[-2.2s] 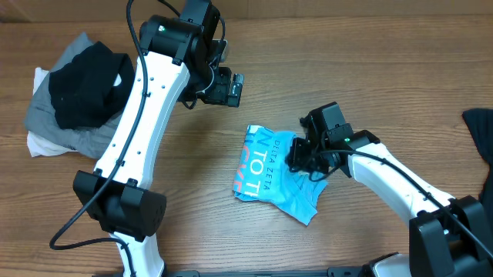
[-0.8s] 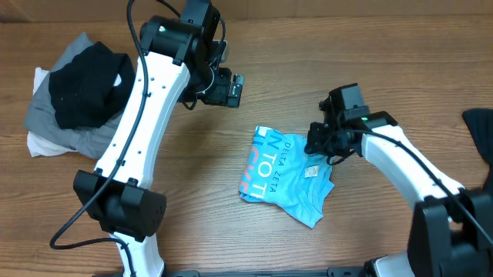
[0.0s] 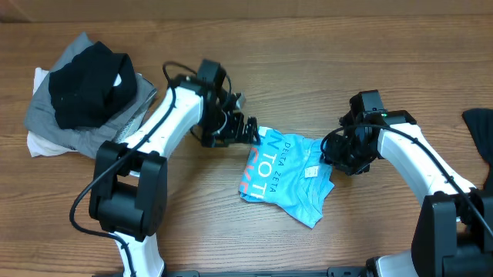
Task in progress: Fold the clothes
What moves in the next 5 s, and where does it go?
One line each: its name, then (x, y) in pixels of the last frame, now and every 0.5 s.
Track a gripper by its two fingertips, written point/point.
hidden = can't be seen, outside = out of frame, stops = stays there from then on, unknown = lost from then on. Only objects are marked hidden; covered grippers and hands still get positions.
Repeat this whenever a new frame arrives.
blue printed T-shirt: (287, 174) (291, 176) (296, 178) (305, 180) (311, 182) (313, 184) (248, 143) (165, 91) (104, 71) (86, 87) (83, 87)
robot's left gripper: (228, 144)/(259, 141) (252, 156)/(281, 154) (260, 165)/(289, 161) (278, 169)/(289, 167) (271, 172)/(296, 164) (281, 177)/(290, 175) (256, 158)/(257, 157) (198, 68)/(199, 67) (49, 84)/(50, 84) (24, 134)/(39, 114) (19, 82)/(44, 67)
robot's right gripper: (320, 162)/(336, 168) (318, 162)/(336, 168) (318, 162)/(336, 167) (318, 162)/(336, 167) (318, 162)/(335, 167) (318, 162)/(335, 167) (327, 158)/(341, 163) (331, 152)/(345, 158) (331, 154)/(345, 160) (330, 156)/(341, 161) (337, 120)/(353, 124)

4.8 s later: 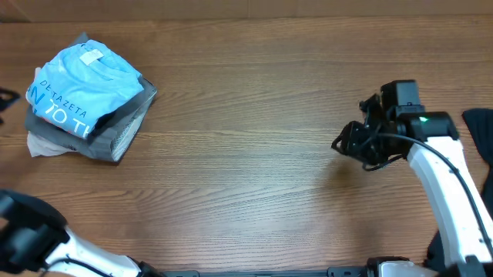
robot's left gripper: (1, 113)/(19, 89) (70, 111)/(125, 107) (67, 141)/(127, 133) (67, 138)/(127, 130) (67, 138)/(127, 130) (66, 138)/(126, 130) (67, 138)/(126, 130) (67, 138)/(126, 130) (67, 138)/(126, 130) (58, 83)/(123, 82) (112, 110)/(167, 120)
robot's right gripper: (332, 145)/(345, 150) (343, 88)/(379, 89) (348, 104)/(387, 105) (343, 108)/(381, 102) (367, 140)/(422, 111) (353, 159)/(401, 144) (330, 176)/(369, 159) (327, 175)/(364, 158) stops

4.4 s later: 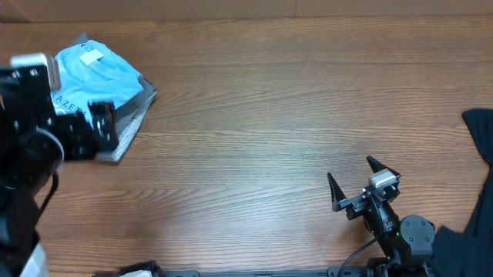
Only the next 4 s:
robot's left gripper: (57, 108)/(119, 102) (103, 100)/(160, 110) (133, 141)/(180, 151) (141, 155)/(184, 164) (146, 160)/(187, 168) stops

